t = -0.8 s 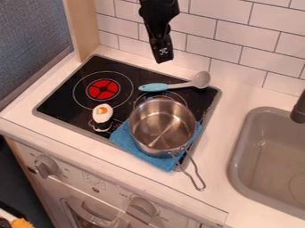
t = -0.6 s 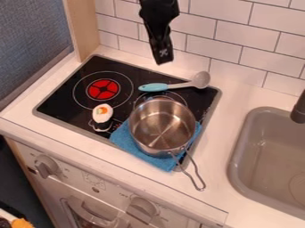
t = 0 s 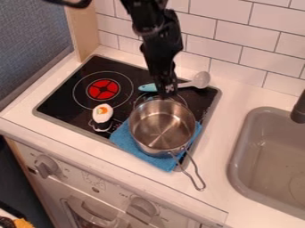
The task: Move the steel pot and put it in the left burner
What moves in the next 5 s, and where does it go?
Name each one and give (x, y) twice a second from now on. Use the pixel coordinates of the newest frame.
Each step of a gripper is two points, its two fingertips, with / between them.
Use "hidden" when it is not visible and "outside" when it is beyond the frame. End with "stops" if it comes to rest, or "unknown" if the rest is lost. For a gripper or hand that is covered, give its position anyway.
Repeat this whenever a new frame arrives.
steel pot with wire handle: (163, 129) (163, 129) (163, 129) (163, 129) (168, 136) (171, 139) (168, 124) (157, 103) (126, 74) (98, 66) (97, 69)
black robot gripper: (169, 96)/(160, 81) (160, 120)/(141, 98) (149, 116)/(126, 92) (157, 126)/(135, 102) (154, 122)/(148, 116) (156, 121)/(151, 117) (152, 106)/(147, 103) (141, 86)/(136, 84) (108, 61)/(102, 60) (78, 58)/(73, 56) (80, 63)/(74, 61)

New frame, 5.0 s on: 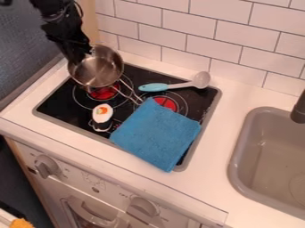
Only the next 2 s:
black robot gripper: (80, 63)/(74, 61) (83, 63)/(70, 60) (85, 53)/(67, 46) (86, 44)/(63, 32) (87, 38)/(61, 24)

